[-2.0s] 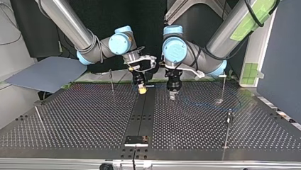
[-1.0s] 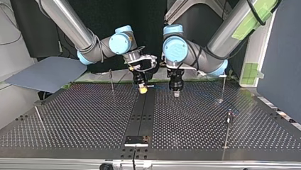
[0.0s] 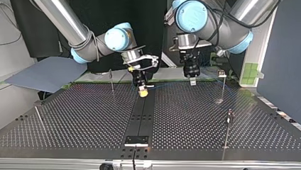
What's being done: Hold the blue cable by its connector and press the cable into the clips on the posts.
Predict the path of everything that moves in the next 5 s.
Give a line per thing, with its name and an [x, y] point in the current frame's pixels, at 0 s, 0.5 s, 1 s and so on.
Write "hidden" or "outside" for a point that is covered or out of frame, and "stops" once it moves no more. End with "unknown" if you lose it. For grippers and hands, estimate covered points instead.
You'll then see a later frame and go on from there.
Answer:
blue cable: [201, 79] [200, 80] [204, 83] [208, 88] [211, 94] [212, 99] [213, 102] [214, 104] [215, 107] [216, 111] [217, 115]
robot's left gripper: [193, 84] [204, 84] [210, 87] [221, 92] [232, 97] [240, 104] [247, 108] [248, 116] [252, 120] [255, 127] [252, 128]
robot's right gripper: [144, 92] [147, 92] [150, 93] [155, 95] [159, 97] [161, 97] [162, 99] [160, 101] [159, 101] [156, 103] [152, 111]

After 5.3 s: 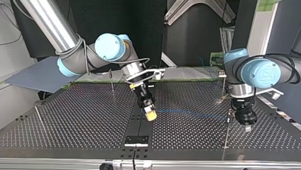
robot's left gripper: [248, 130] [249, 132] [249, 129] [250, 117] [242, 104] [245, 97] [243, 104] [242, 104] [235, 105] stops

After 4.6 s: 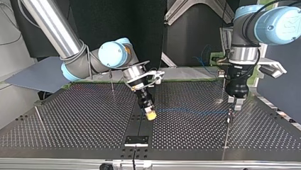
blue cable: [216, 112] [216, 112] [216, 112] [216, 112] [216, 112] [215, 113] [215, 114] [214, 112] [212, 108] [211, 104] [207, 95]
robot's left gripper: [235, 105] [232, 105] [220, 106] [218, 113] [213, 119] [214, 123] [216, 123] [213, 122] [210, 118] [197, 107] [185, 93]
robot's right gripper: [152, 113] [153, 113] [153, 113] [154, 113] [154, 113] [153, 113] [153, 113] [154, 112] [151, 109] [145, 99] [142, 91]

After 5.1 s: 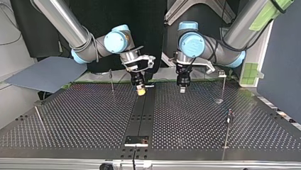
blue cable: [207, 94] [204, 90] [202, 89] [200, 87] [197, 88] [195, 87] [193, 85] [191, 82] [189, 76] [187, 72] [184, 71]
robot's left gripper: [183, 91] [176, 81] [170, 74] [164, 66] [158, 60] [148, 58] [139, 51] [138, 53] [134, 55] [130, 60] [128, 62]
robot's right gripper: [142, 90] [138, 84] [131, 78] [128, 64] [124, 53] [120, 51] [113, 53] [105, 54] [100, 55] [94, 60] [91, 62]

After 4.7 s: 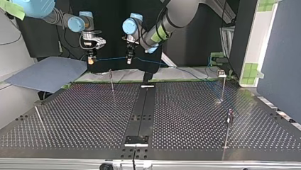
blue cable: [185, 71] [184, 71] [182, 73] [180, 77] [178, 79] [178, 81] [178, 83] [178, 83] [178, 84] [178, 86] [178, 87]
robot's left gripper: [129, 63] [129, 61] [124, 66] [123, 70] [124, 71] [126, 74] [126, 77] [123, 77] [128, 81] [130, 84] [131, 84]
robot's right gripper: [93, 61] [90, 64] [88, 65] [85, 68] [84, 68] [83, 69] [83, 71] [82, 74] [84, 73] [82, 79] [79, 82]

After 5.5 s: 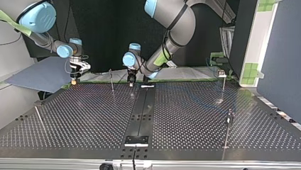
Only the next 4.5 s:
blue cable: [178, 87] [178, 87] [178, 86] [178, 81] [178, 78] stops
robot's left gripper: [131, 85] [131, 85] [133, 83] [126, 77] [116, 71] [122, 65] [115, 63] [115, 66] stops
robot's right gripper: [76, 81] [77, 82] [78, 82] [80, 82] [82, 83] stops

